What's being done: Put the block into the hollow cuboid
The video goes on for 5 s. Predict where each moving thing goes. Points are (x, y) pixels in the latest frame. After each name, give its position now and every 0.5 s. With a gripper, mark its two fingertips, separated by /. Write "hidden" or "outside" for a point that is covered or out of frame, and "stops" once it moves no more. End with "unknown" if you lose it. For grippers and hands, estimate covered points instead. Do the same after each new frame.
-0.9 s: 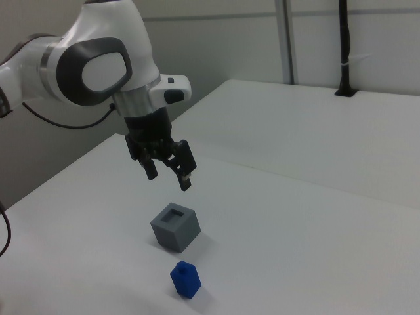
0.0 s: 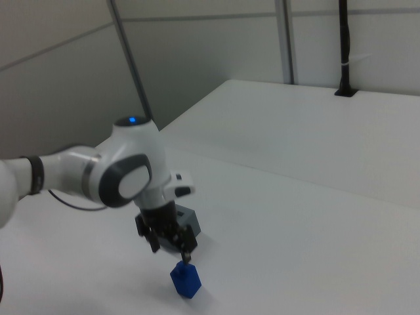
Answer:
blue block: (186, 280) (185, 277) (185, 275) (179, 255) (169, 222) (164, 202) (169, 207) (170, 207) (167, 210) (164, 213) (160, 217)
gripper: (187, 261)/(159, 251) (201, 285)/(174, 276) (194, 280)/(179, 274) (183, 237)/(168, 231) (170, 200)/(156, 195) (169, 201)/(157, 196) (175, 206)/(162, 202) (176, 207)/(164, 203) (172, 207)/(160, 204) (176, 212)/(154, 205) (177, 213)/(154, 206)

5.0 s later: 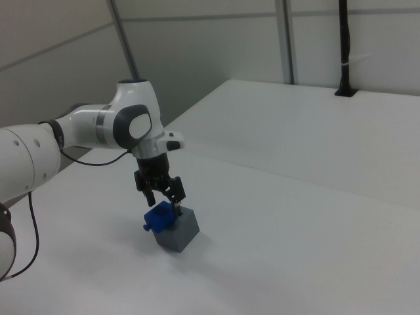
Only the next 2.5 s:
blue block: (160, 217) (157, 216) (154, 215) (151, 215) (162, 213) (165, 214)
gripper: (177, 213)/(154, 206) (167, 228)/(149, 221) (156, 232)/(144, 228) (151, 228)/(137, 224) (165, 223)/(152, 219) (169, 226)/(150, 220)

